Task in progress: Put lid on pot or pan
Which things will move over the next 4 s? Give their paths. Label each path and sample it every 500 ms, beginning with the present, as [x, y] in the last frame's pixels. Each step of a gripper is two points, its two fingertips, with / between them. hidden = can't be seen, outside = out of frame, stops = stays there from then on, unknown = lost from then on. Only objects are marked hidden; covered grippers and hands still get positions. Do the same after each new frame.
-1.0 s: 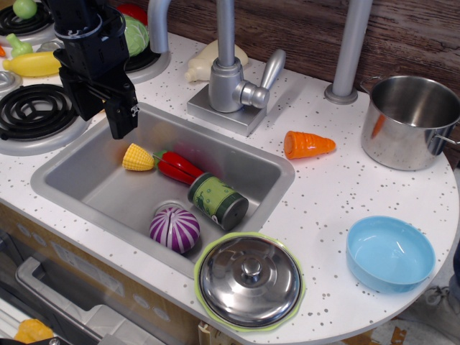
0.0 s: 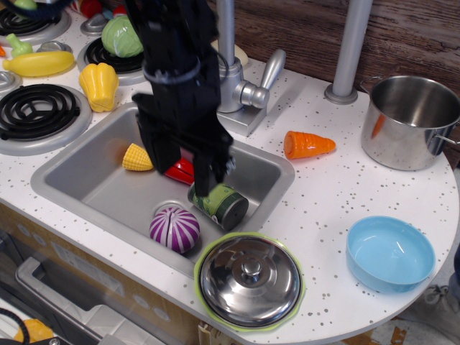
steel pot lid: [250, 281] [250, 281] [250, 281] [250, 281] [250, 281] [249, 280] [244, 277] [303, 187] [362, 97]
black gripper: [163, 172]/[202, 196] [199, 206]/[240, 234] [234, 241]/[279, 273] [229, 253]/[276, 283] [224, 263]/[273, 291] [238, 277]/[261, 287] [238, 277]/[252, 284] [294, 190]/[307, 197] [350, 102]/[363, 109]

